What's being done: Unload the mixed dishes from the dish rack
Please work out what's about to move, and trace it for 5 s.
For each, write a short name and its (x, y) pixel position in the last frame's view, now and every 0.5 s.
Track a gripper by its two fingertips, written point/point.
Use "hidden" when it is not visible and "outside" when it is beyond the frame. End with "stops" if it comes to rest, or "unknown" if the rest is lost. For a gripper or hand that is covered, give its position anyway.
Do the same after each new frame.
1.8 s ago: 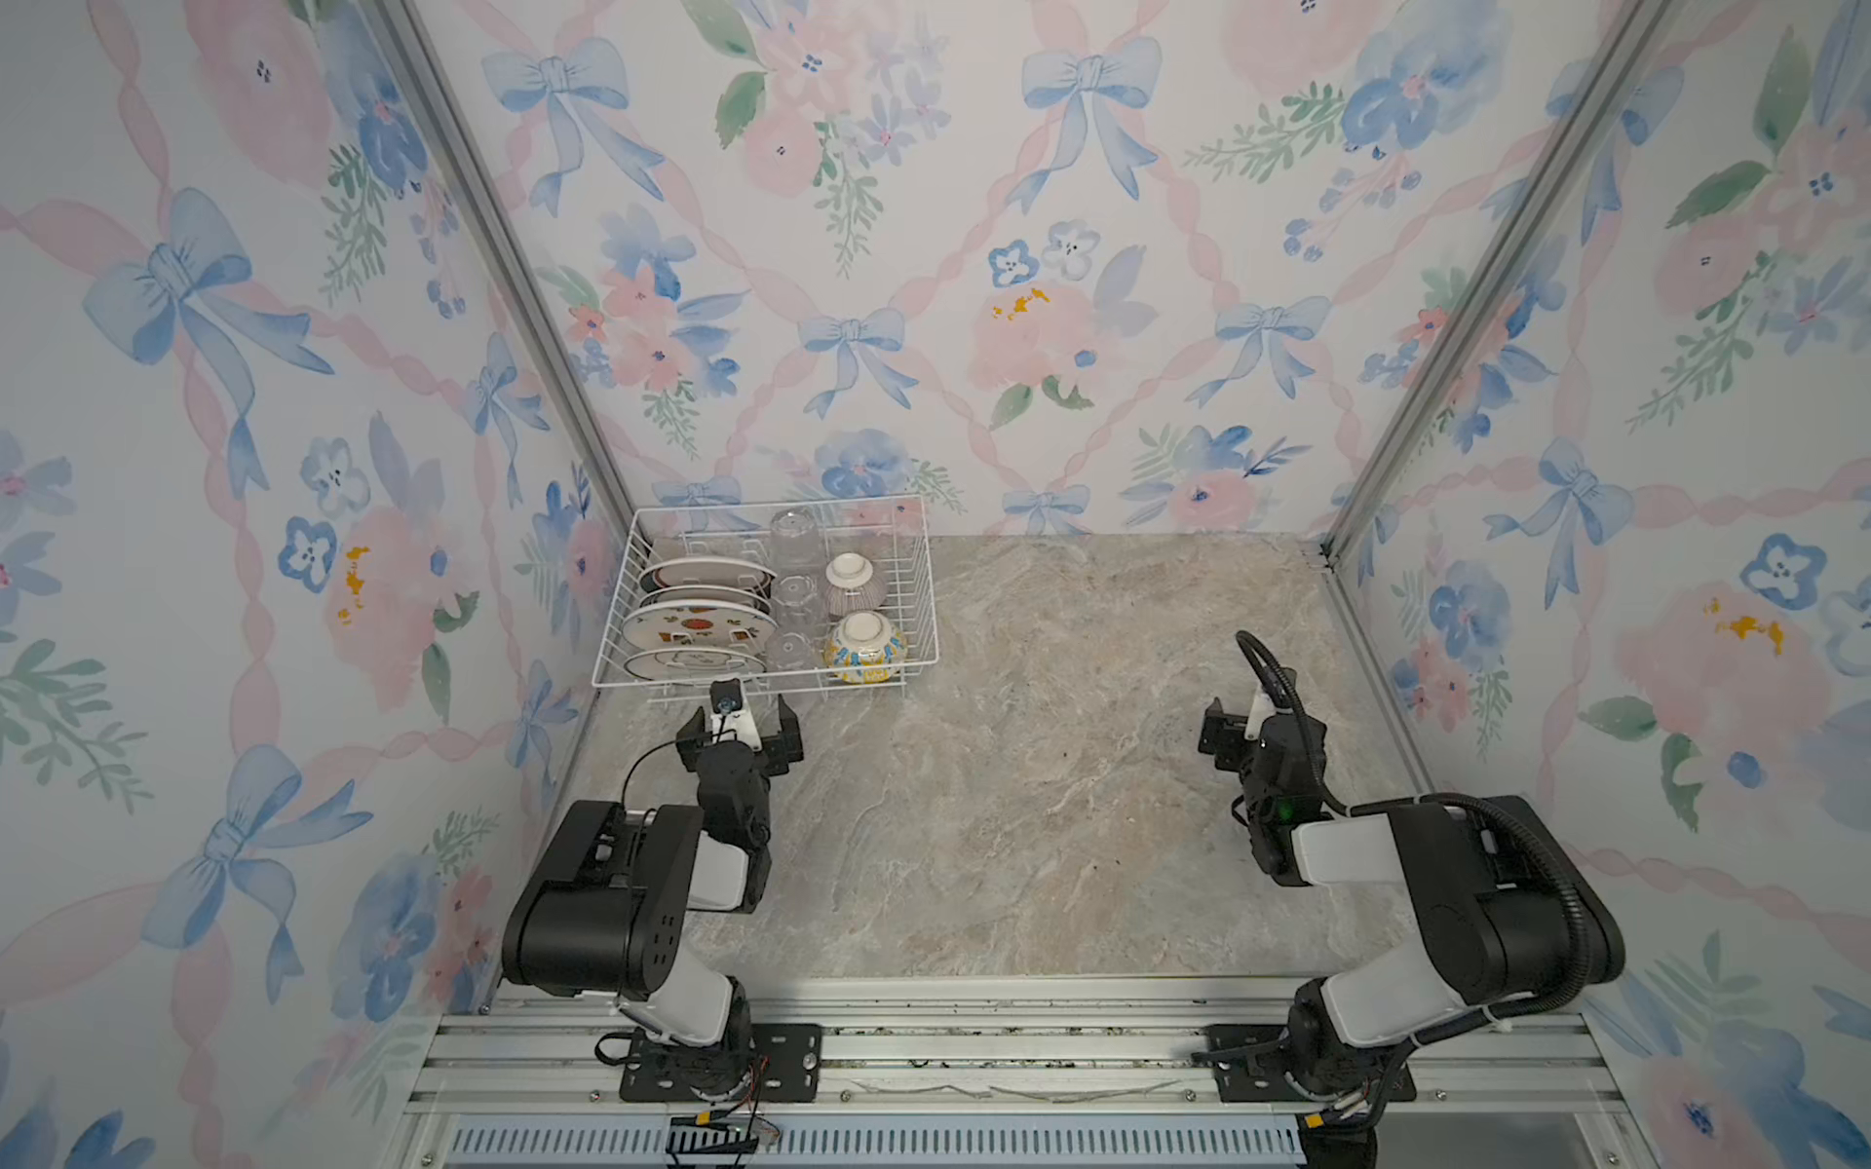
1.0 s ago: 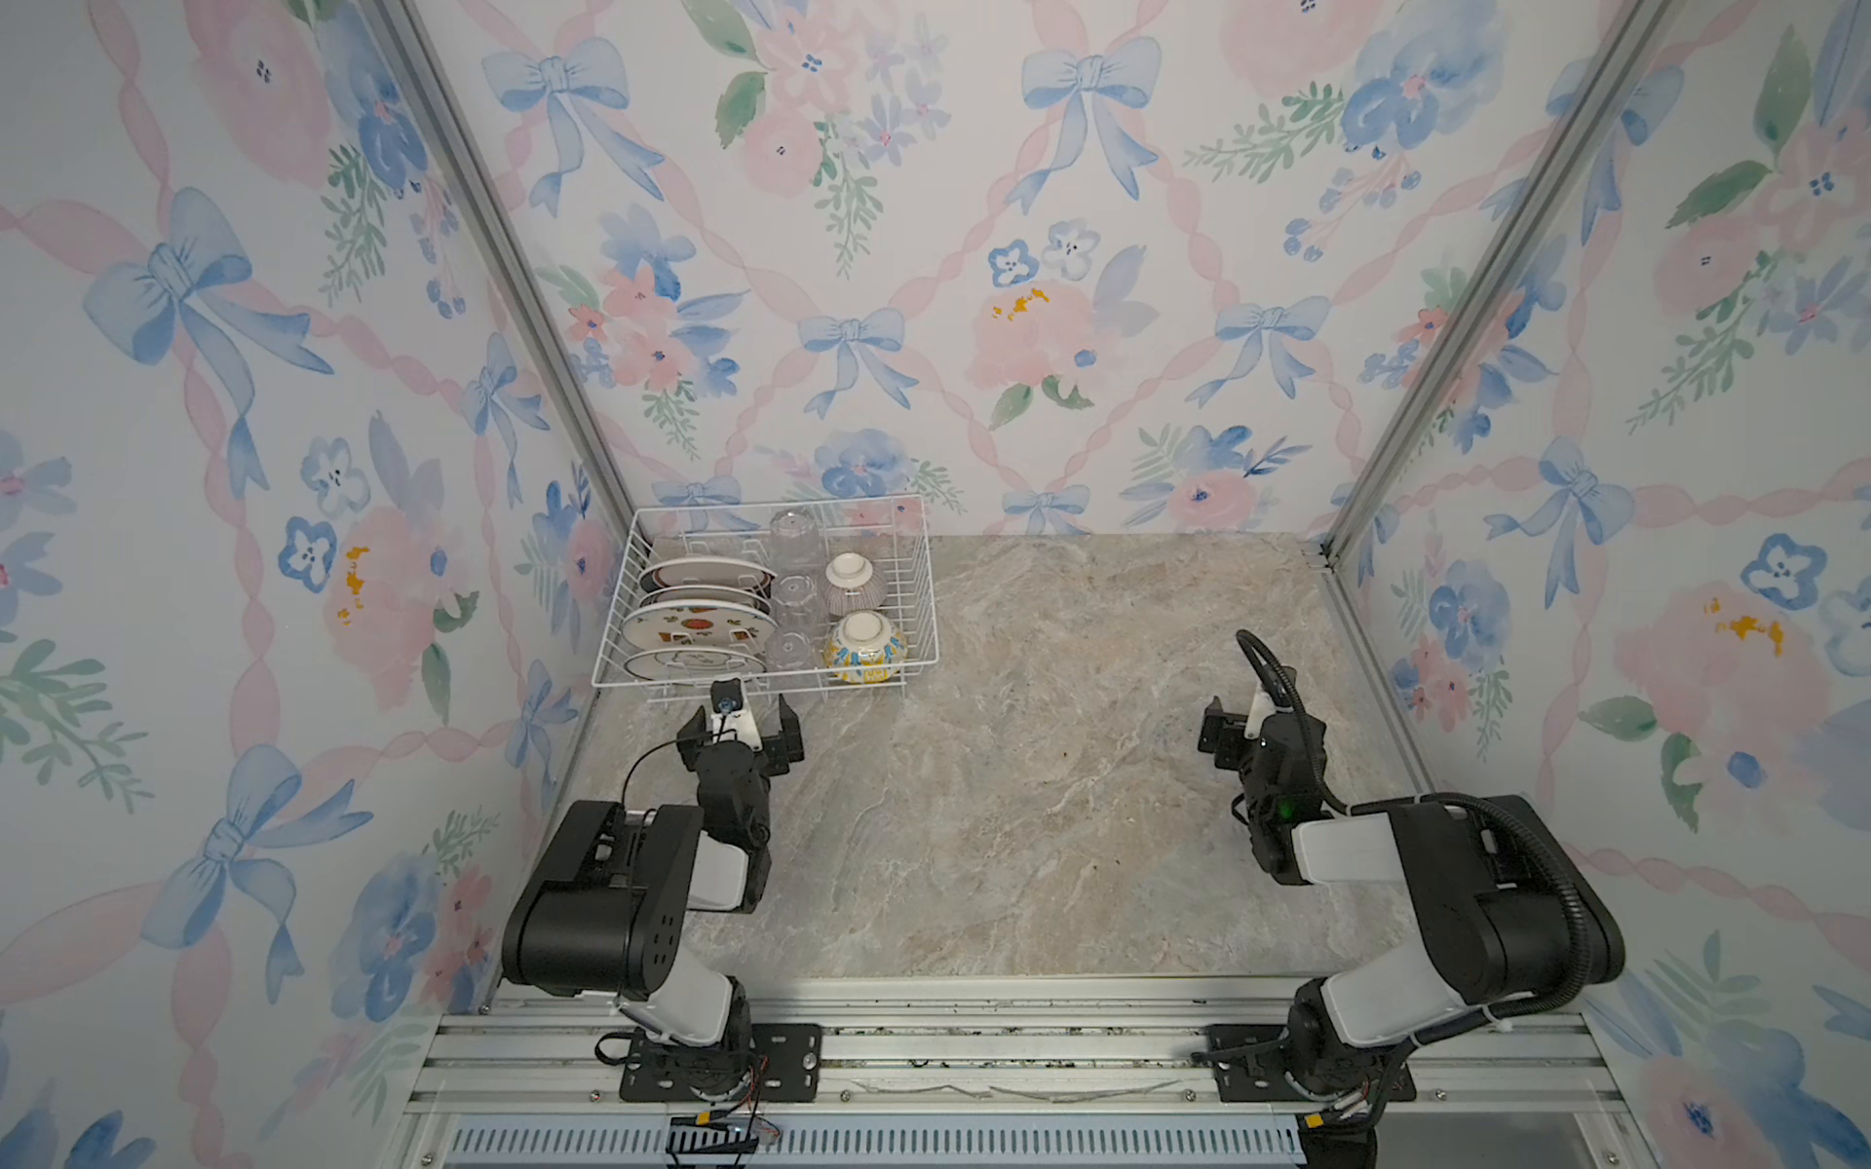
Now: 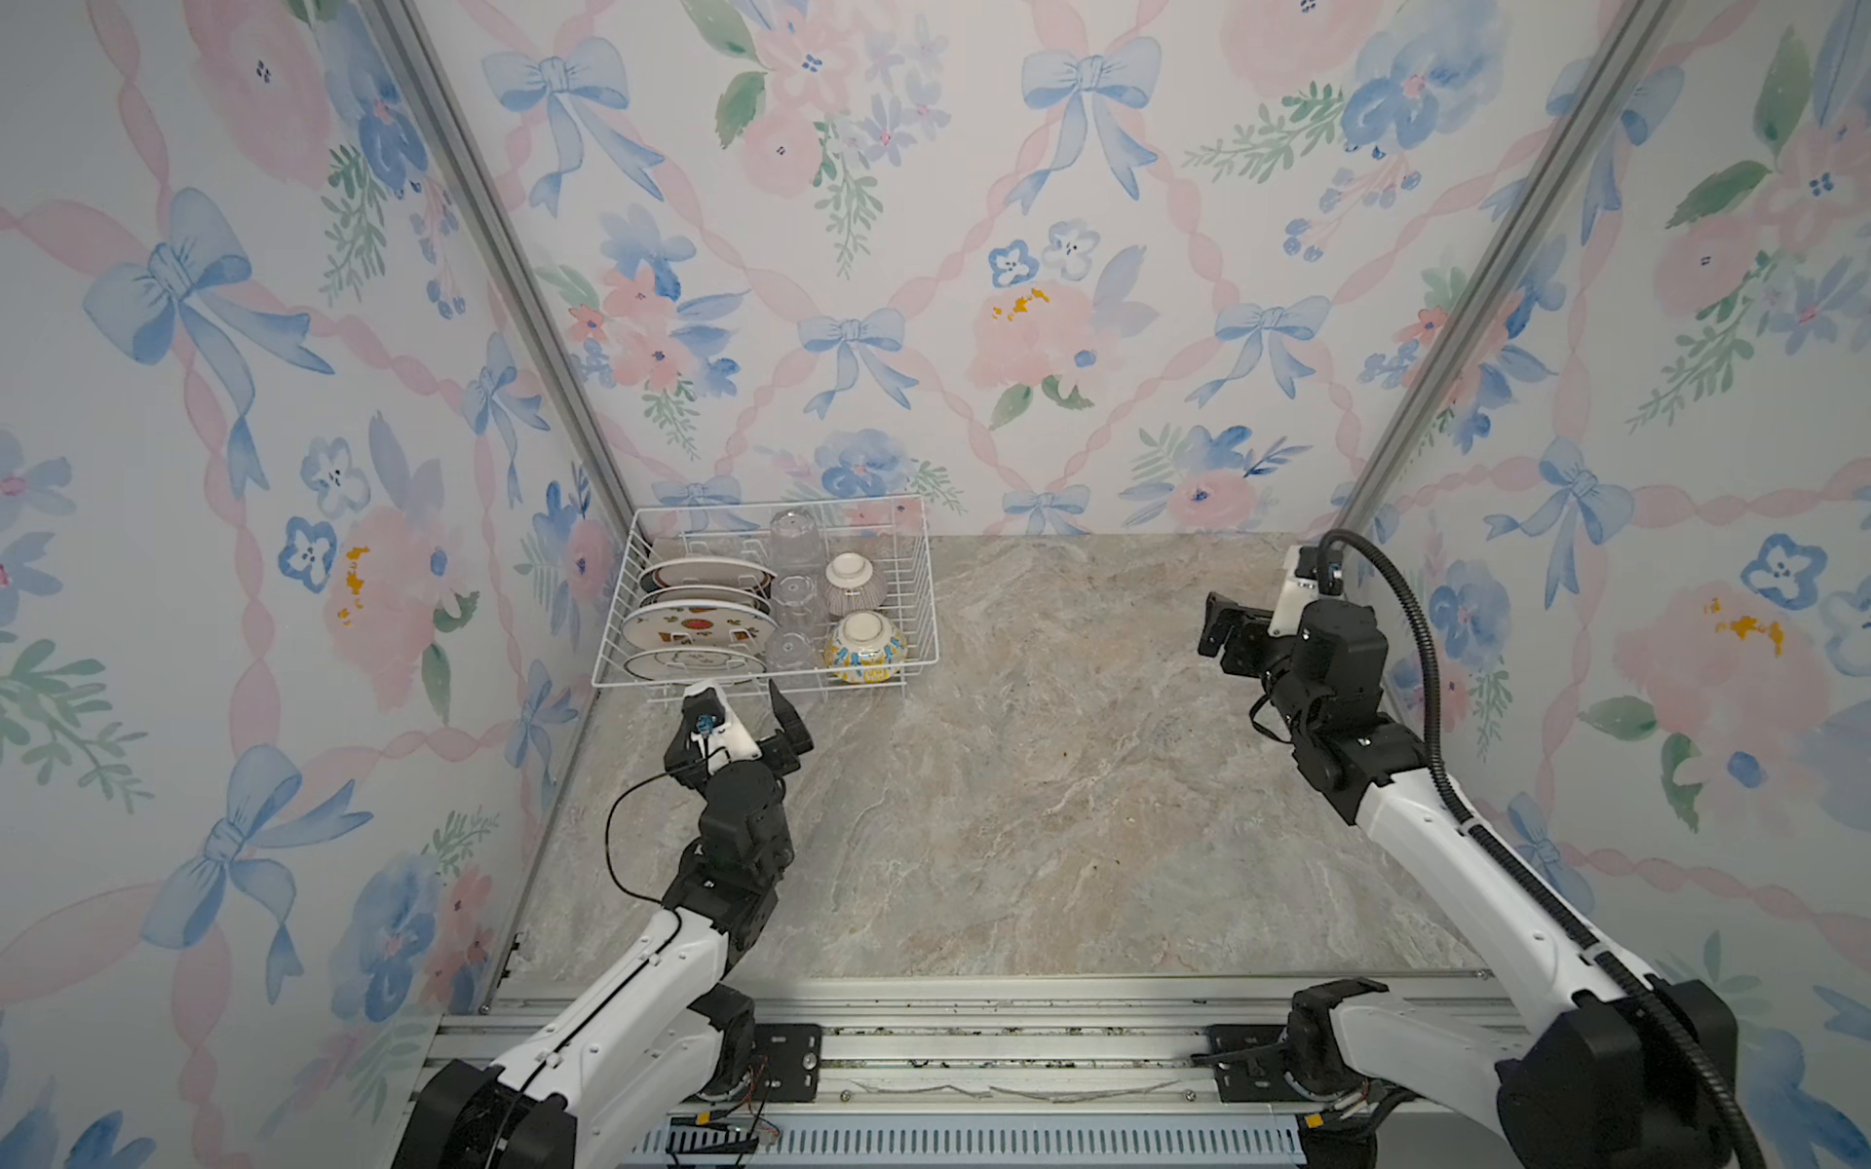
white wire dish rack: (772, 599) (772, 599) (772, 599) (772, 599) (791, 601) (906, 609) (992, 623) (1009, 631) stops
white plate with black rim: (690, 660) (690, 660) (690, 660) (690, 660) (709, 662) (815, 658) (894, 650) (909, 646) stops
watermelon pattern plate: (699, 628) (699, 628) (699, 628) (699, 628) (718, 628) (829, 627) (912, 621) (927, 617) stops
dark patterned plate: (707, 584) (707, 584) (707, 584) (707, 584) (729, 584) (848, 584) (938, 581) (956, 579) stops
yellow and blue floral bowl: (862, 646) (862, 646) (862, 646) (862, 646) (882, 646) (984, 674) hidden hidden (1073, 704) stops
mauve bowl with white base: (851, 582) (851, 582) (851, 582) (851, 582) (872, 583) (989, 607) (1088, 627) (1114, 631) stops
robot's left gripper: (692, 714)/(772, 683) (731, 699)/(812, 676) (869, 652)/(941, 651) (933, 636)/(978, 637) (945, 633)/(952, 633) (1065, 688)/(1071, 689) (1131, 712)/(1173, 724) (1022, 603)/(1102, 616) (754, 576)/(806, 554) (793, 603)/(826, 589) (823, 601)/(853, 594)
robot's right gripper: (1208, 597)/(1287, 609) (1022, 643)/(1090, 634) (1082, 691)/(1155, 688) (1155, 785)/(1235, 782) (1210, 800)/(1297, 802) (1249, 811)/(1336, 817) (1258, 810)/(1344, 819) (1205, 776)/(1293, 784) (1177, 727)/(1254, 748) (1154, 706)/(1226, 732) (1139, 686)/(1205, 710)

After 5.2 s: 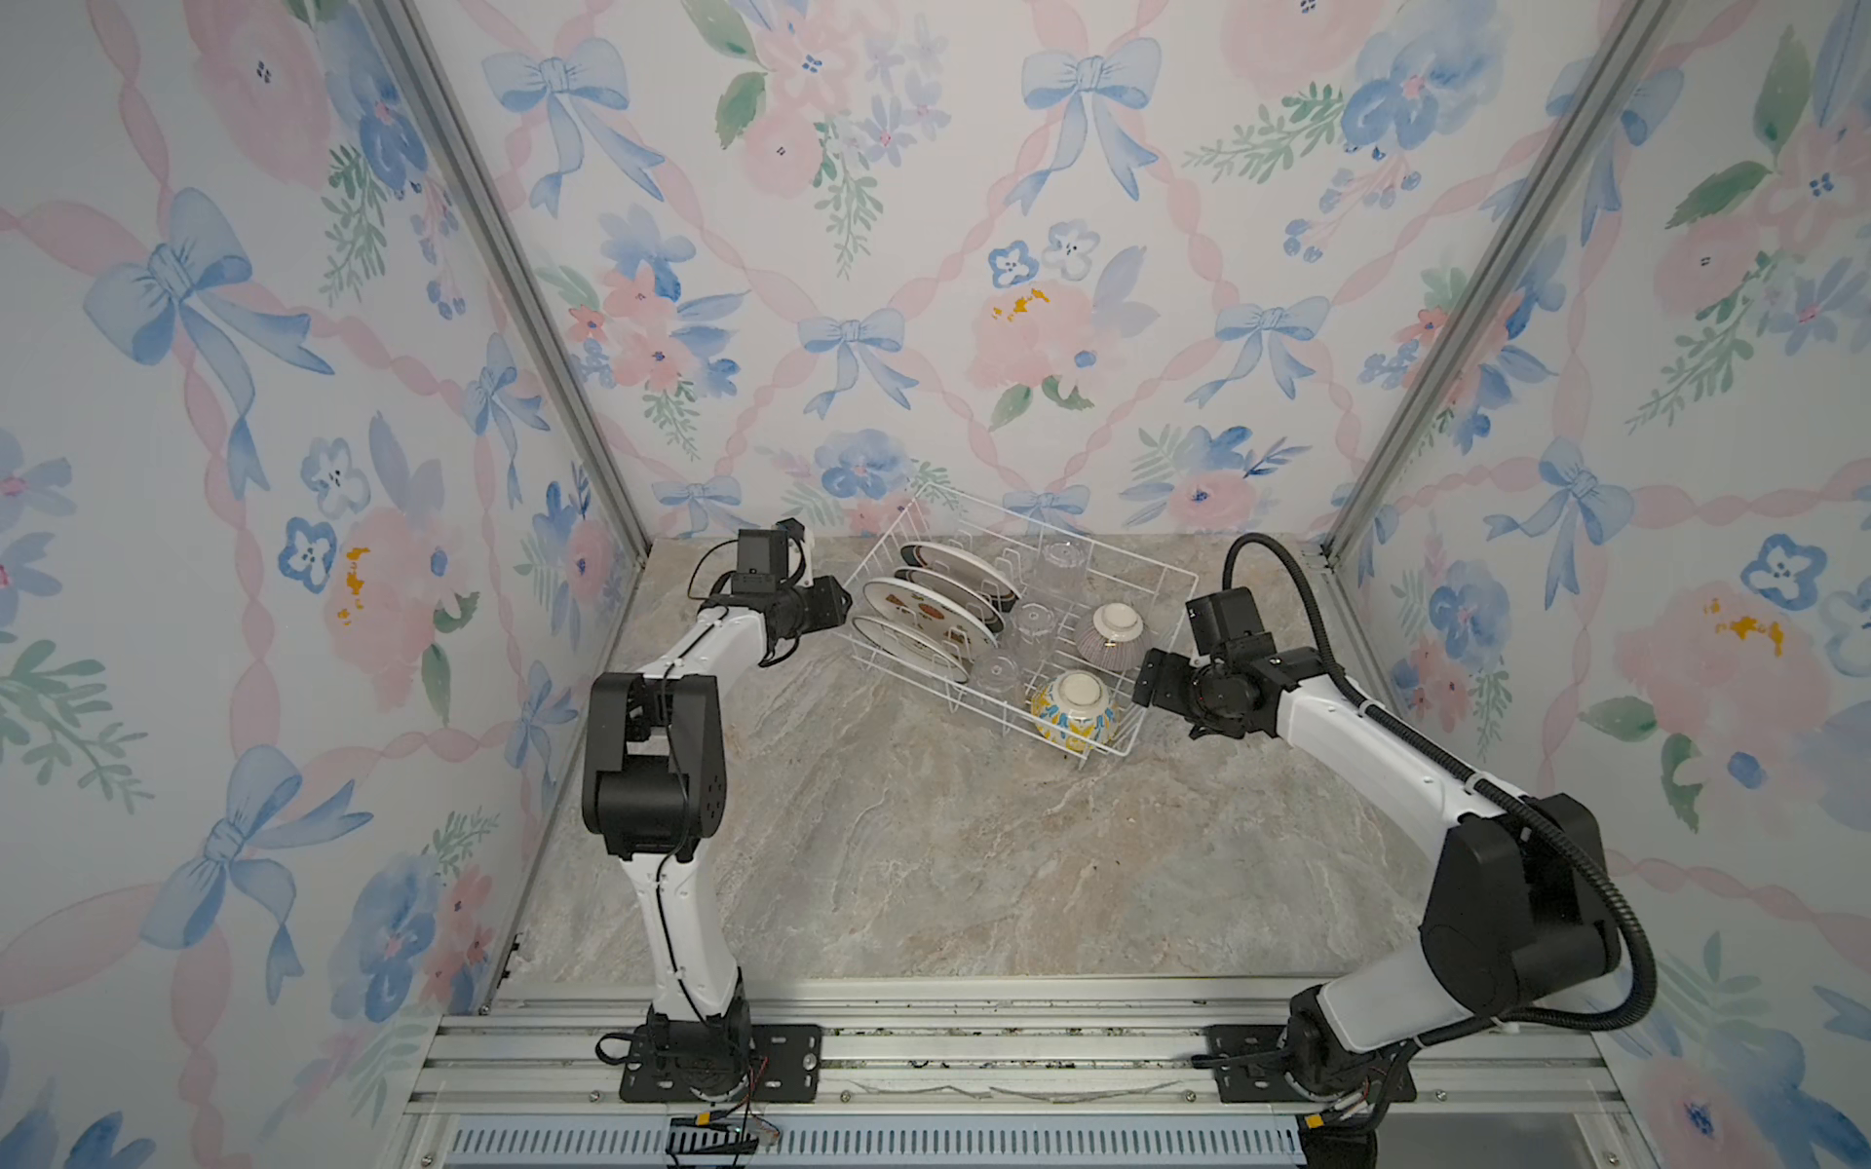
white wire dish rack: (1009, 631) (1009, 632) (1009, 637) (1008, 647) (1006, 682) stops
white plate with black rim: (909, 646) (912, 653) (923, 680) (932, 709) (930, 750) (930, 766) stops
watermelon pattern plate: (927, 617) (928, 623) (934, 647) (938, 674) (934, 712) (933, 728) stops
dark patterned plate: (956, 579) (954, 583) (949, 600) (943, 621) (938, 655) stops
yellow and blue floral bowl: (1073, 704) (1077, 705) (1093, 708) (1106, 717) (1110, 754) (1111, 769) (1111, 769) (1111, 769) hidden hidden hidden
robot's left gripper: (830, 604)/(852, 599) (838, 599)/(851, 598) (857, 623)/(867, 622) (840, 702)/(846, 702) (832, 748)/(836, 747) (790, 753)/(863, 742) (787, 750)/(861, 738) (802, 752)/(871, 744) (811, 761)/(877, 756) stops
robot's right gripper: (1138, 684)/(1202, 707) (1143, 680)/(1171, 689) (1155, 682)/(1174, 687) (1159, 695)/(1177, 700) (1170, 745)/(1185, 748) (1169, 726)/(1213, 735) (1146, 719)/(1205, 717) (1036, 763)/(1092, 731) (959, 813)/(1000, 765) (937, 804)/(970, 753) (929, 799)/(957, 752)

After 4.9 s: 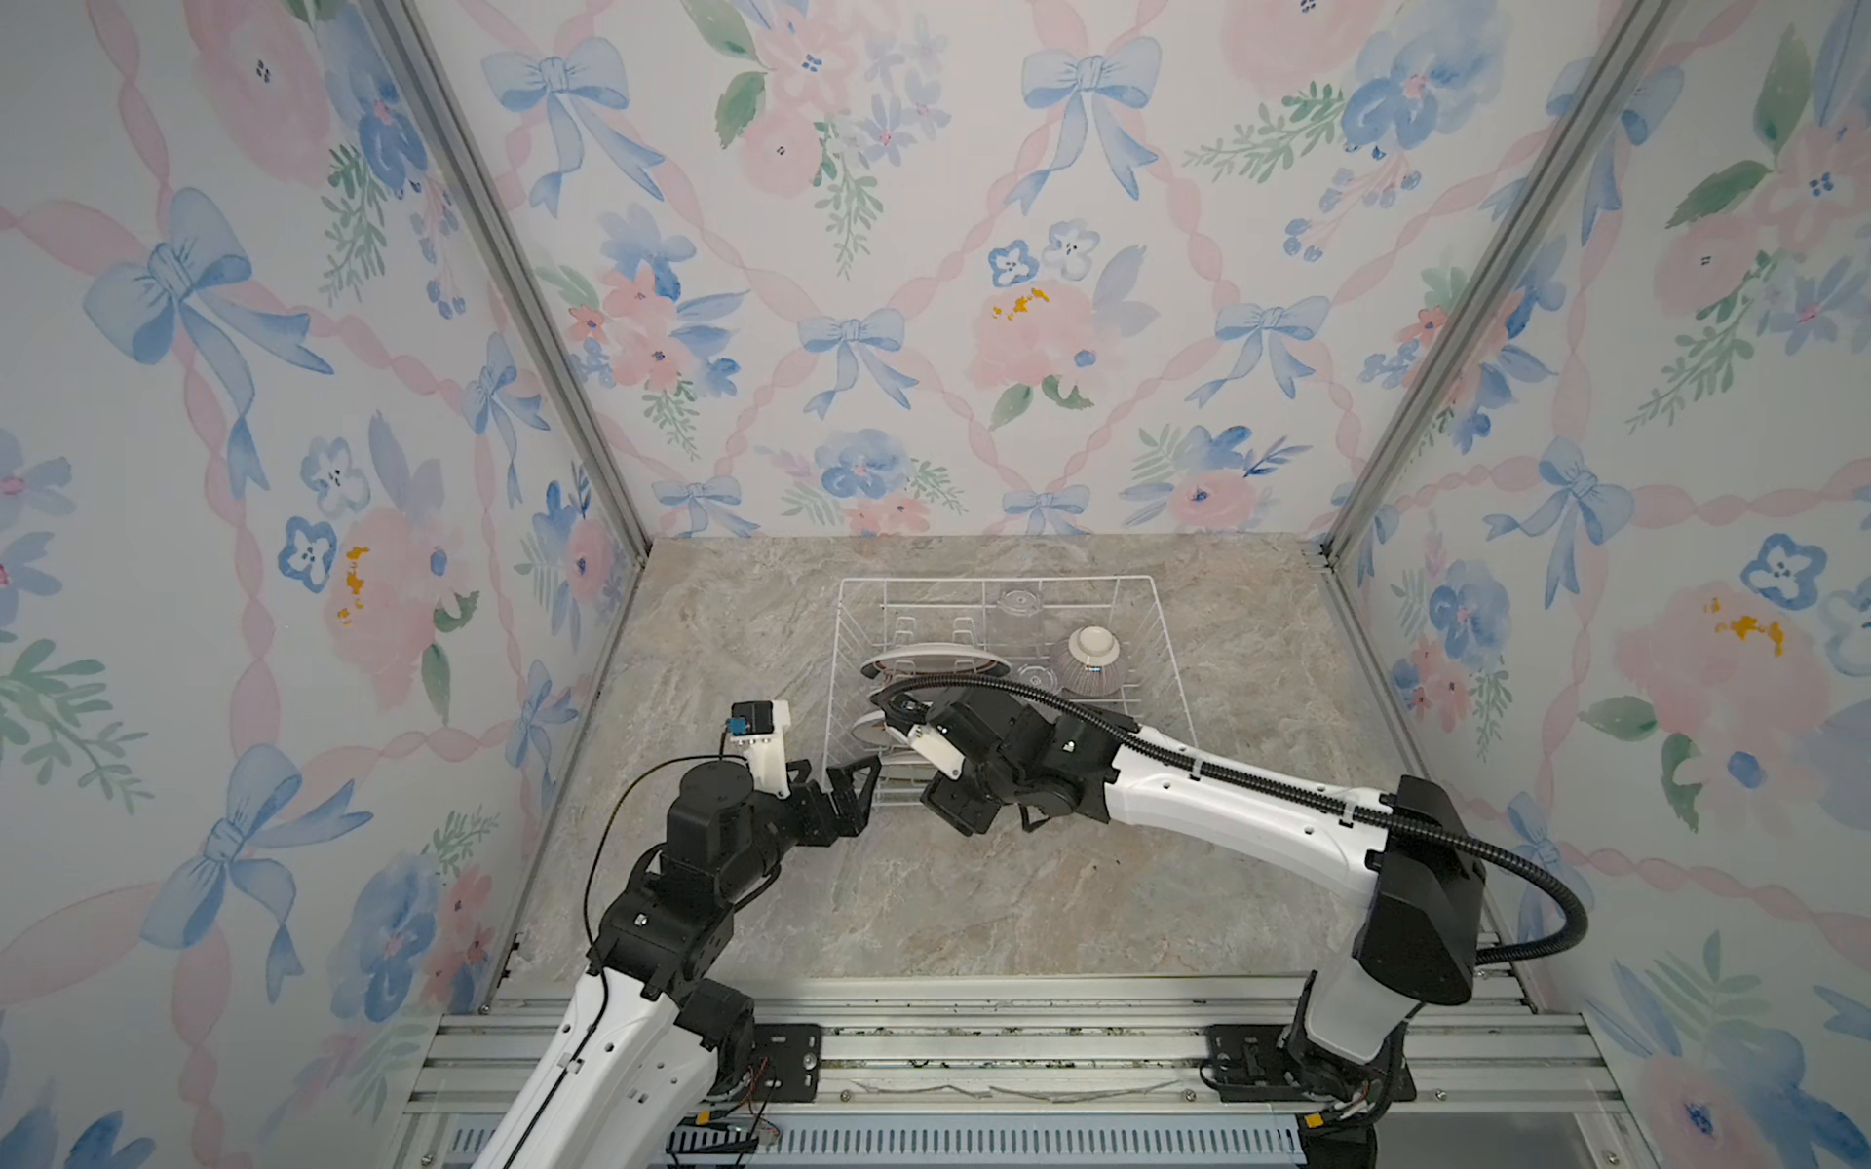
white plate with black rim: (930, 766) (930, 766) (930, 766) (930, 766) (928, 760) (923, 731) (938, 693) (977, 638) (997, 628) (977, 629) (956, 630)
robot's left gripper: (812, 766)/(877, 762) (812, 768)/(877, 765) (809, 767)/(875, 764) (806, 769)/(872, 766) (804, 770)/(870, 766) (801, 769)/(867, 764) (796, 767)/(863, 761) (795, 767)/(862, 760) (805, 743)/(873, 734) (836, 709)/(897, 698) (855, 681)/(910, 669)
robot's right gripper: (928, 801)/(957, 753) (929, 785)/(948, 751) (934, 775)/(946, 751) (947, 754)/(953, 741) (956, 746)/(959, 736) (976, 718)/(980, 713) (989, 696)/(993, 693) (1036, 651)/(1041, 650) (1045, 652)/(1049, 652) (1029, 650)/(1033, 650) (1003, 653)/(1006, 654)

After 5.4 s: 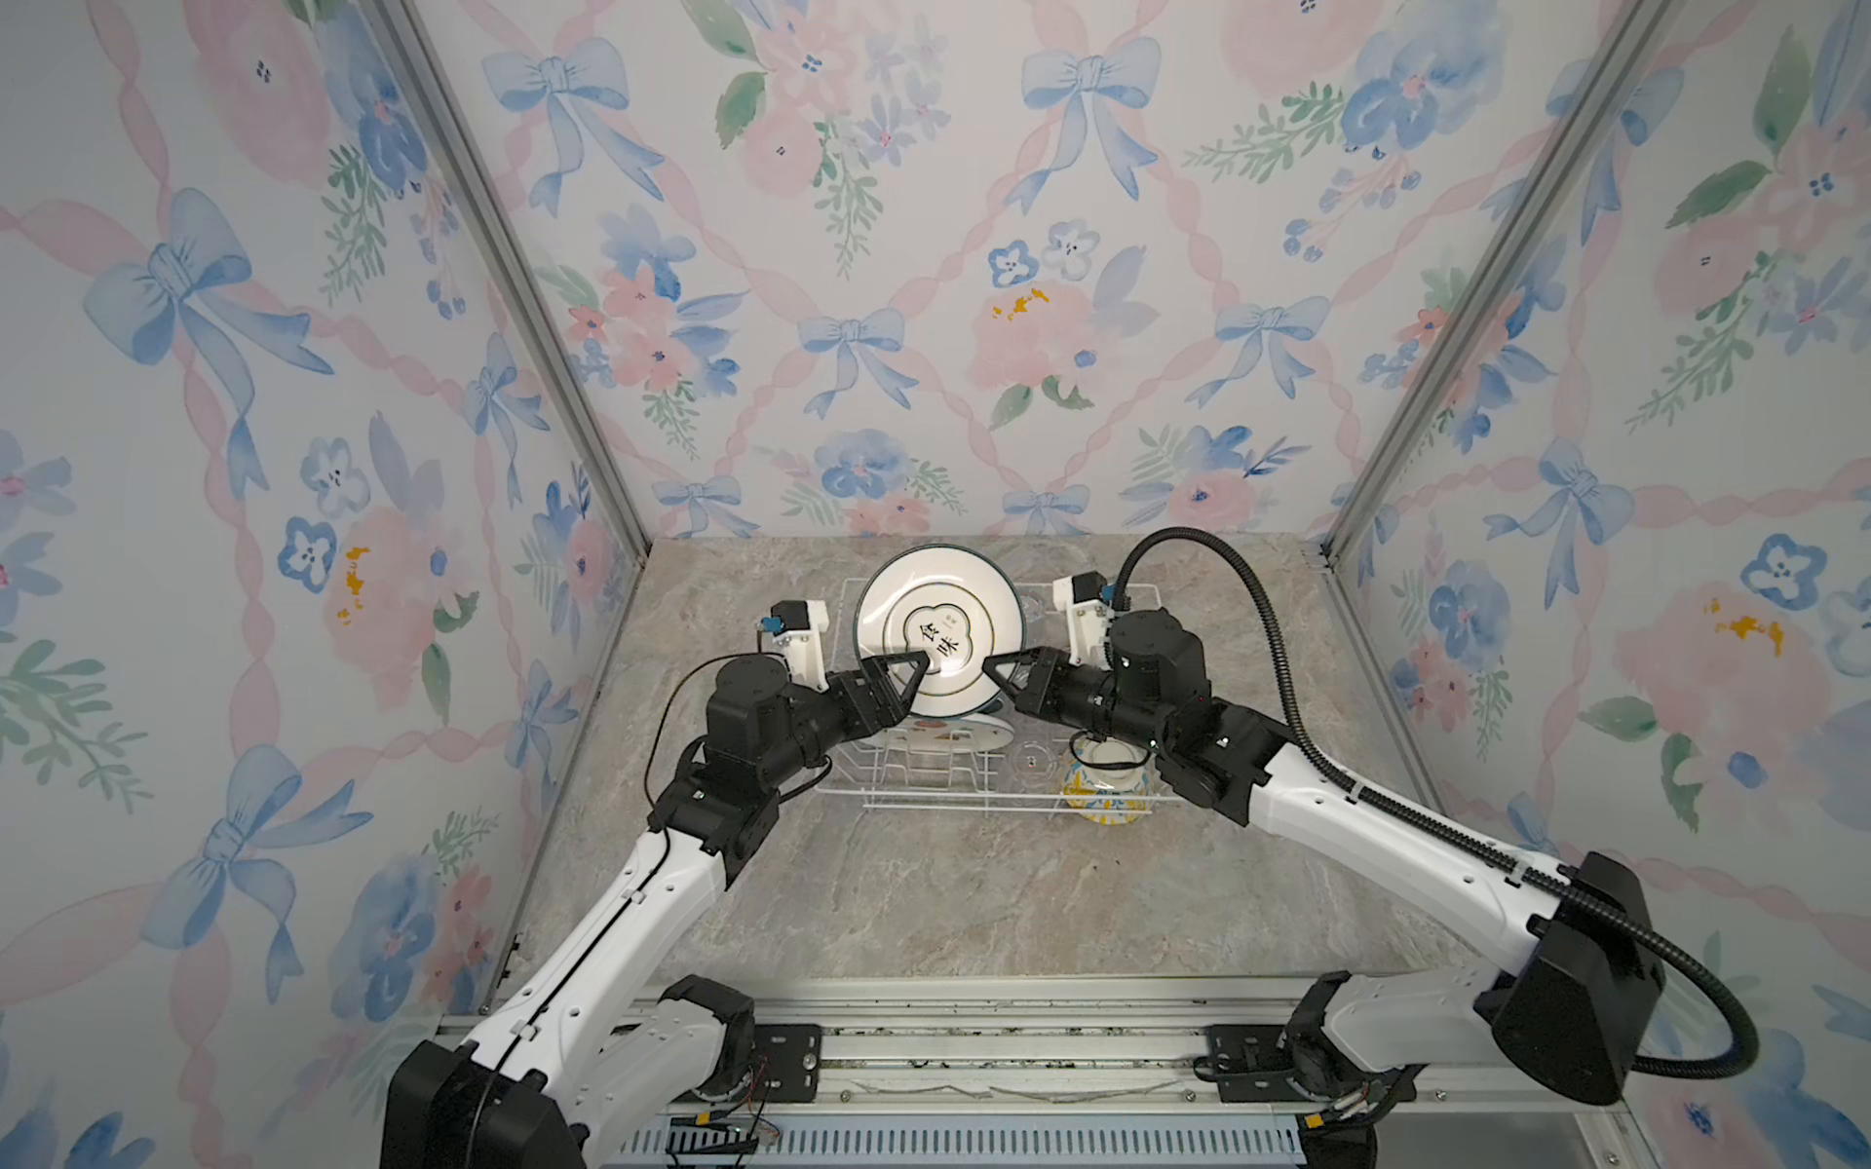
white plate with black rim: (938, 631) (940, 617) (947, 607) (889, 600) (768, 603) (694, 651) (693, 676) (718, 689) (734, 704) stops
robot's left gripper: (877, 674)/(926, 658) (900, 637)/(906, 634) (913, 628)/(916, 627) (872, 616)/(874, 614) (688, 624)/(690, 621) (639, 693)/(640, 690) (664, 704)/(666, 700) (696, 712)/(698, 708) (683, 749)/(720, 693) (659, 731)/(704, 677) (704, 740)/(762, 704)
robot's right gripper: (984, 664)/(987, 665) (985, 646)/(987, 648) (962, 651)/(993, 663) (990, 636)/(1037, 643) (1049, 684)/(1112, 669) (1105, 718)/(1173, 698) (1108, 739)/(1177, 720) (1089, 741)/(1158, 723) (1075, 746)/(1143, 726) (1068, 757)/(1136, 734) (993, 770)/(1055, 721)

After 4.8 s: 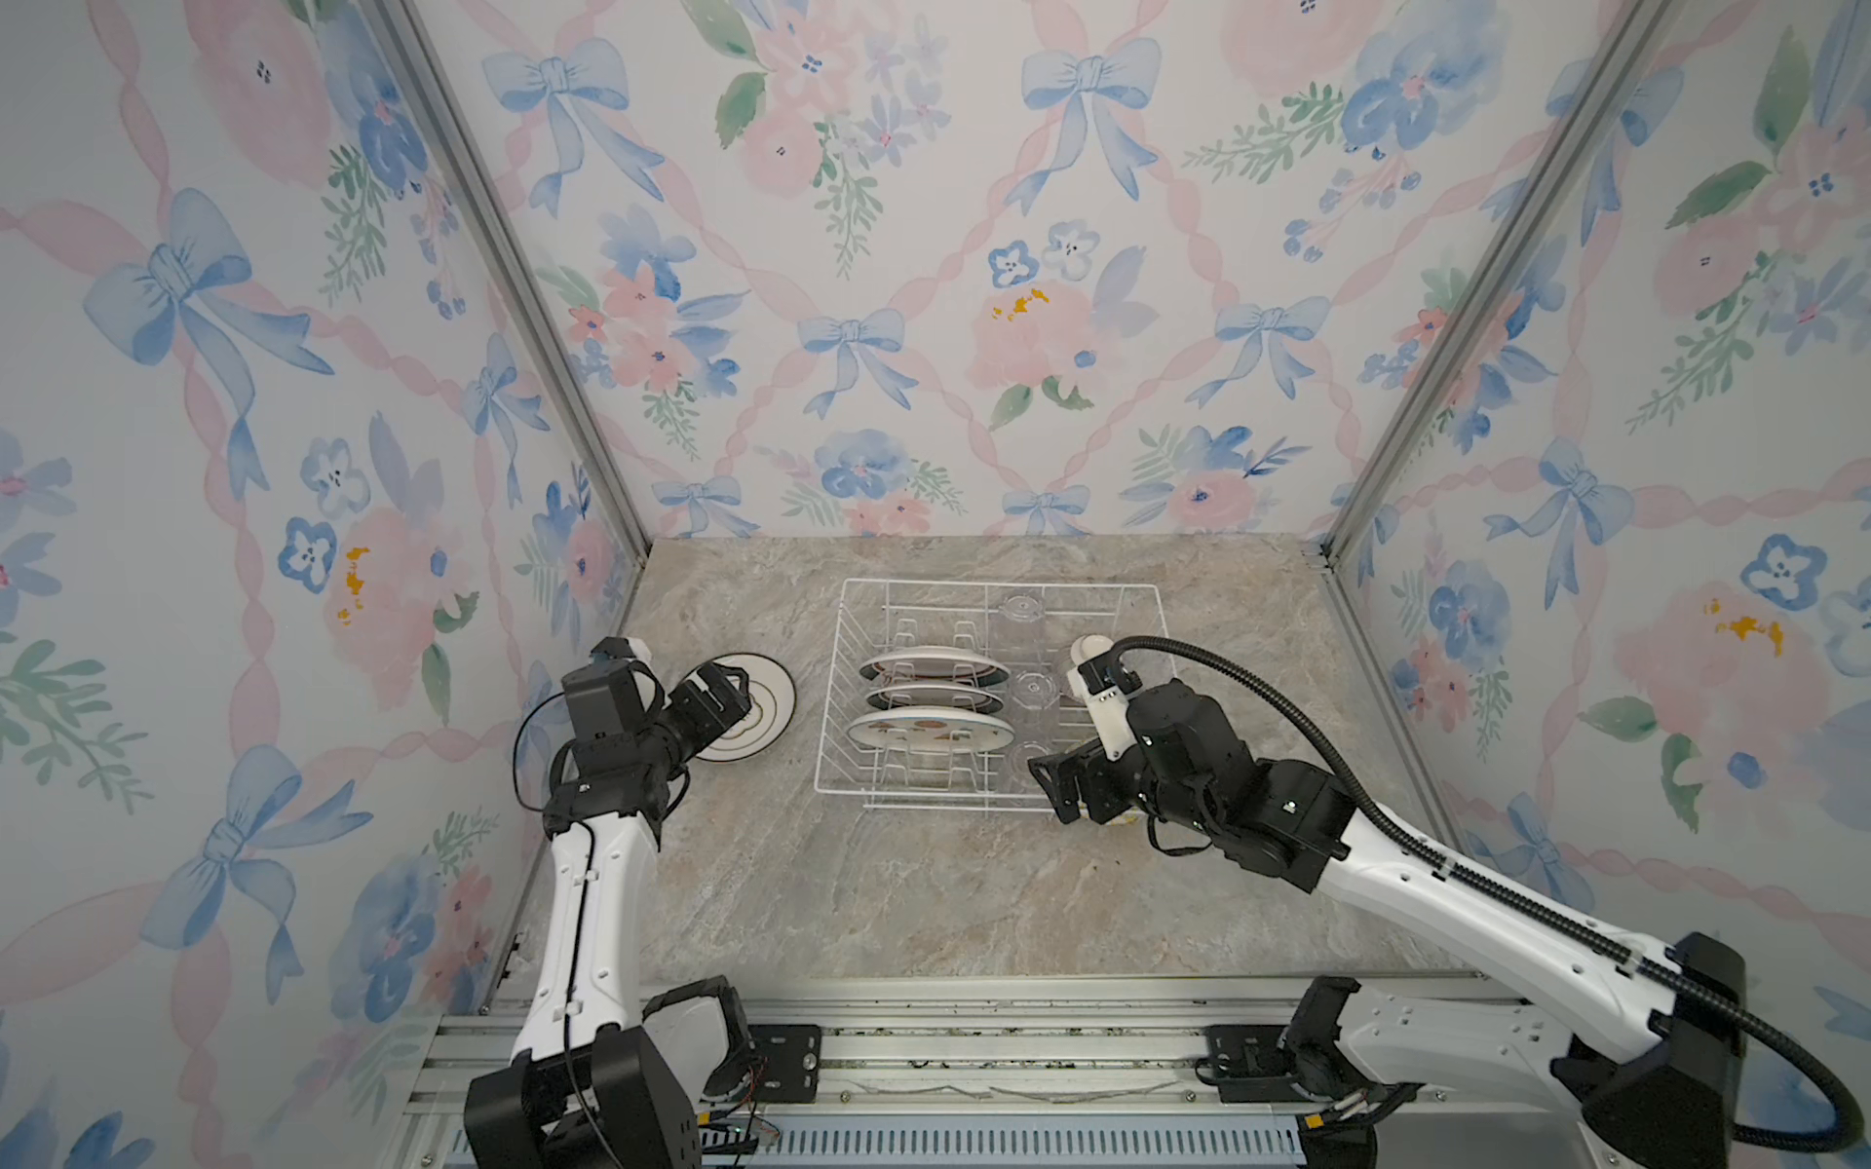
watermelon pattern plate: (933, 728) (933, 728) (933, 728) (933, 728) (933, 728) (931, 728) (929, 729) (927, 730) (930, 708) (935, 681) (957, 649)
robot's left gripper: (689, 721)/(742, 675) (725, 745)/(782, 722) (758, 764)/(807, 746) stops
robot's right gripper: (1029, 766)/(1095, 730) (968, 758)/(1015, 711) (949, 752)/(978, 713) (943, 752)/(970, 713) (941, 747)/(963, 712) (946, 737)/(961, 712) (947, 729)/(955, 713) (955, 723)/(961, 711) (972, 706)/(977, 697) (984, 675)/(990, 668) (1021, 640)/(1028, 636)

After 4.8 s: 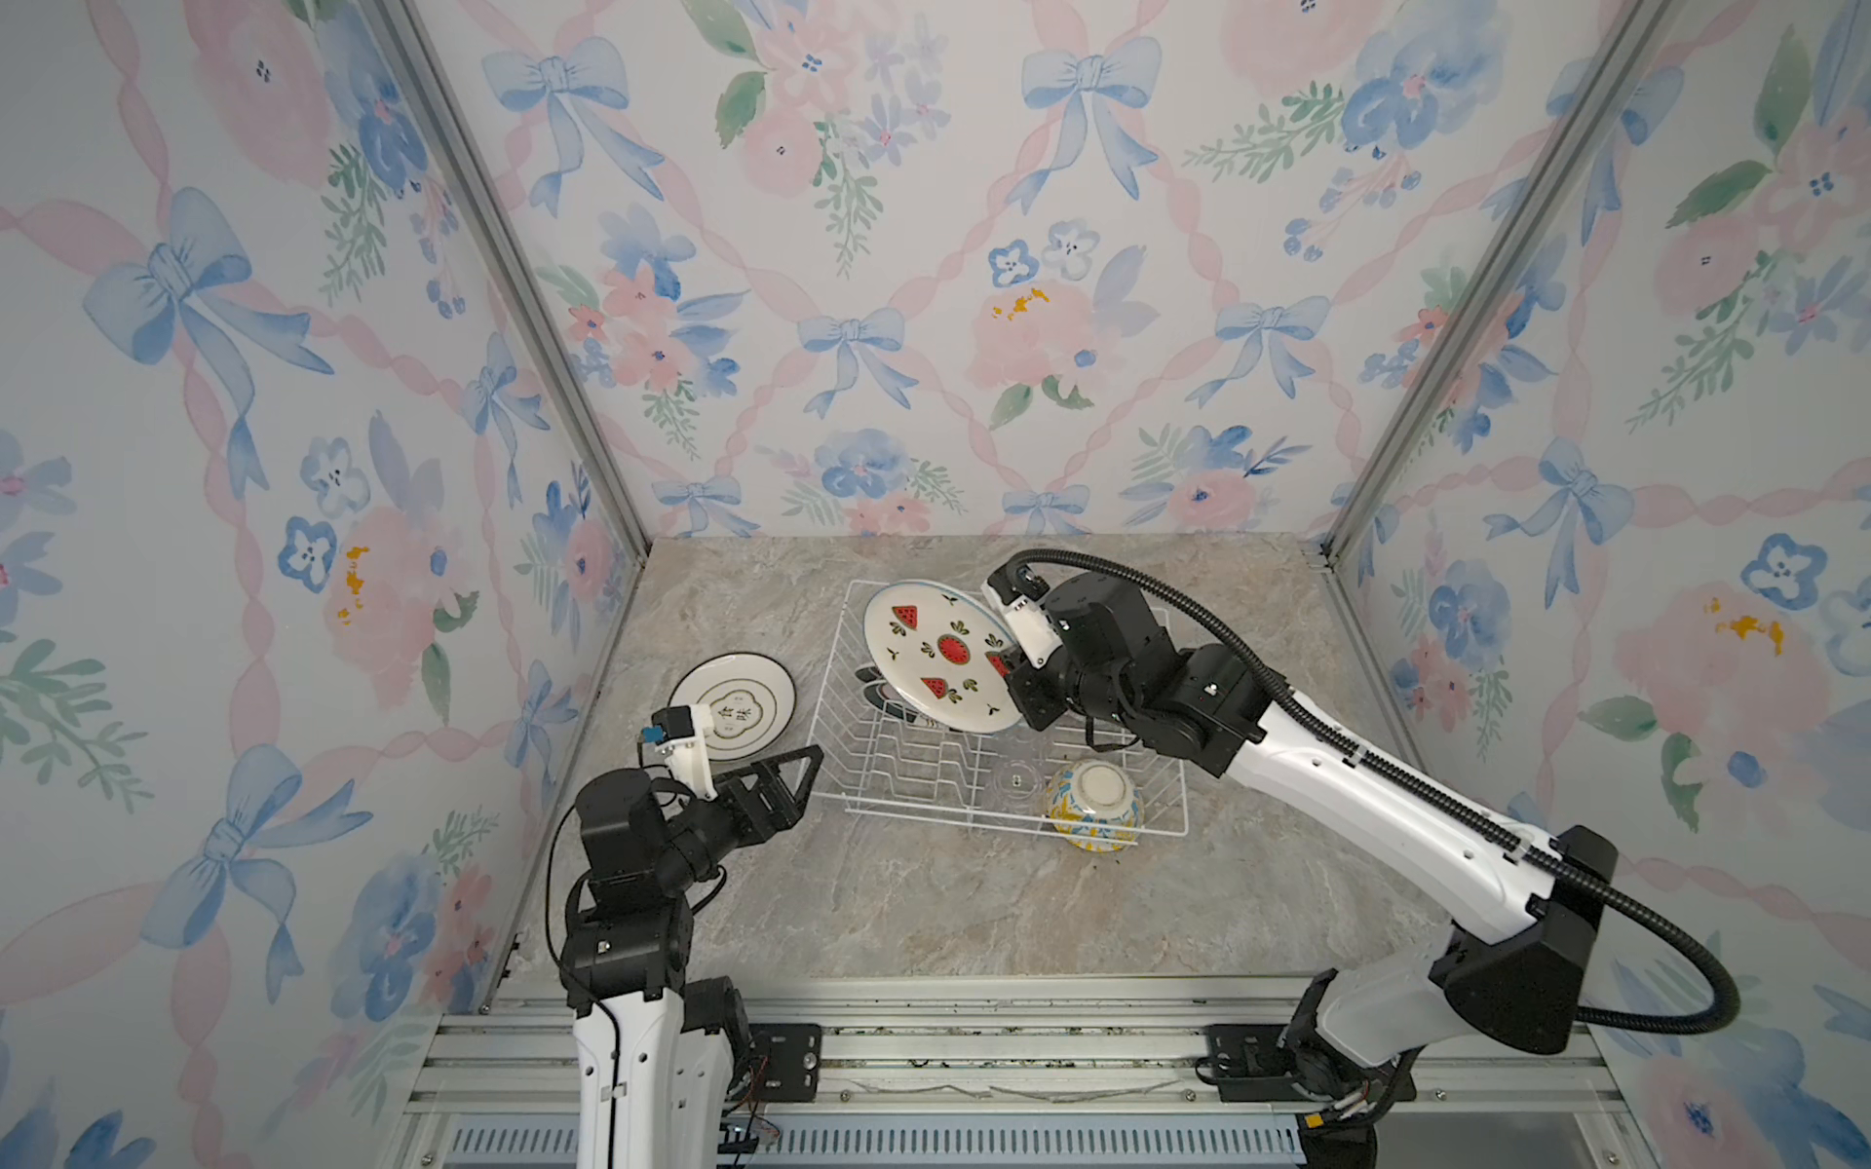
watermelon pattern plate: (950, 655) (967, 640) (975, 621) (969, 608) (962, 599) (951, 599) (943, 603) (941, 597) (949, 596) (939, 598) (897, 596)
robot's left gripper: (770, 769)/(818, 752) (769, 769)/(817, 751) (754, 737)/(804, 717) (767, 708)/(810, 681) (813, 686)/(853, 662) (852, 683)/(887, 657) (883, 671)/(909, 652) (896, 660)/(913, 647) (901, 646)/(906, 641) (908, 644)/(912, 641) (856, 635)/(860, 632)
robot's right gripper: (1003, 654)/(1011, 649) (1037, 634)/(1045, 632) (1032, 636)/(1040, 635) (1028, 627)/(1036, 627) (1018, 621)/(1024, 622) (1009, 624)/(1014, 626) (998, 628)/(1003, 631) (994, 634)/(998, 637) (993, 627)/(997, 631) (975, 629)/(1018, 653) (995, 626)/(1056, 628)

